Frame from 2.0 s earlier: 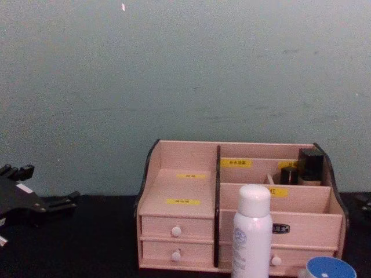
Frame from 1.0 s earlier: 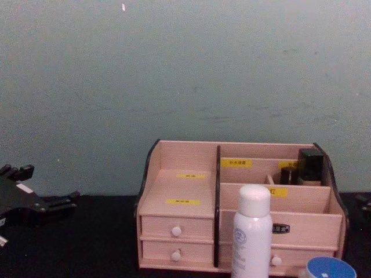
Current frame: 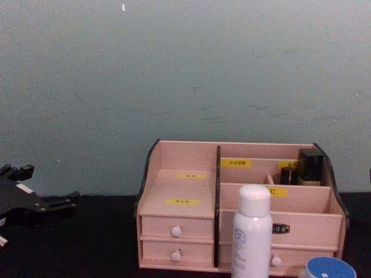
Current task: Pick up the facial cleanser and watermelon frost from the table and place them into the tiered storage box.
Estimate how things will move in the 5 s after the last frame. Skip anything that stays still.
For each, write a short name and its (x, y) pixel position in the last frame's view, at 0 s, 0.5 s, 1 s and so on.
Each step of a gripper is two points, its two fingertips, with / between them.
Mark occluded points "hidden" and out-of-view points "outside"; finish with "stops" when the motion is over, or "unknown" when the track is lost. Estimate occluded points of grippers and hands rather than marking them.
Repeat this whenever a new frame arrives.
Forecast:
white spray bottle: (252, 244) (252, 244) (252, 244) (252, 244) (252, 244) (252, 244) (252, 244) (252, 244) (252, 244) (254, 243) (257, 216)
robot's right gripper: outside (348, 193)/outside (309, 240)/(335, 202) (274, 254)/(302, 216) (251, 249)/(280, 216) (234, 251)/(264, 220) (232, 255)/(263, 226) (232, 254)/(263, 225) (236, 249)/(258, 229) (238, 247)/(256, 230) (241, 217)/(258, 201)

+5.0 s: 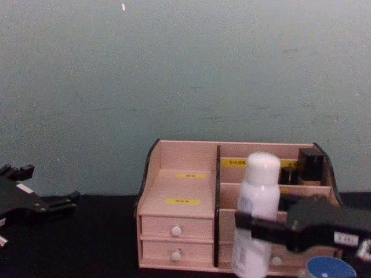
white spray bottle: (257, 216) (259, 136) (259, 119) (253, 134) (254, 151) (255, 157) (252, 165) stops
robot's right gripper: (241, 217)/(258, 201) (243, 135)/(263, 126) (243, 118)/(265, 111) (239, 134)/(260, 126) (240, 150)/(261, 141) (242, 158)/(262, 148) (239, 158)/(265, 146) (235, 160)/(270, 144) (244, 142)/(279, 126) (284, 153)/(317, 133) (319, 205)/(348, 178)

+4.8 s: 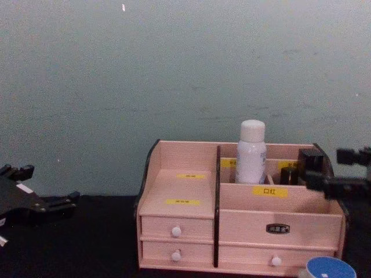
robot's right gripper: (310, 181)/(340, 157) (318, 240)/(346, 209) (317, 269)/(343, 236) outside/(343, 250) outside/(342, 258) outside/(340, 261) outside/(338, 261) outside/(339, 261) outside/(336, 262) outside/(334, 265) outside/(334, 264)

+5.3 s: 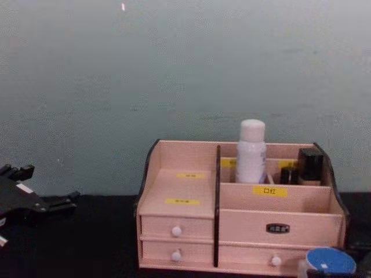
frosted jar with blue lid: (326, 277) (305, 247) (267, 209) (228, 181) (201, 169) (196, 172) (191, 176) (187, 179) stops
robot's right gripper: (314, 277)/(334, 255) (296, 243)/(315, 222) (250, 200)/(271, 181) (208, 172)/(231, 156) (180, 162)/(203, 147) (168, 162)/(192, 149) (171, 171)/(195, 160) (173, 172)/(197, 161) (171, 174)/(200, 160) (169, 169)/(204, 154) (199, 145)/(233, 128)

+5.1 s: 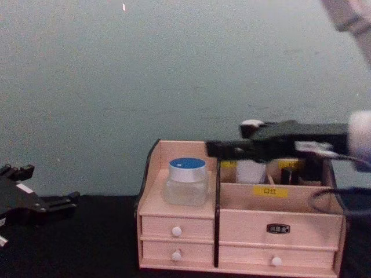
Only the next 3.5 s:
robot's right gripper: (211, 150)/(245, 133) (317, 163)/(354, 146) outside outside outside stops

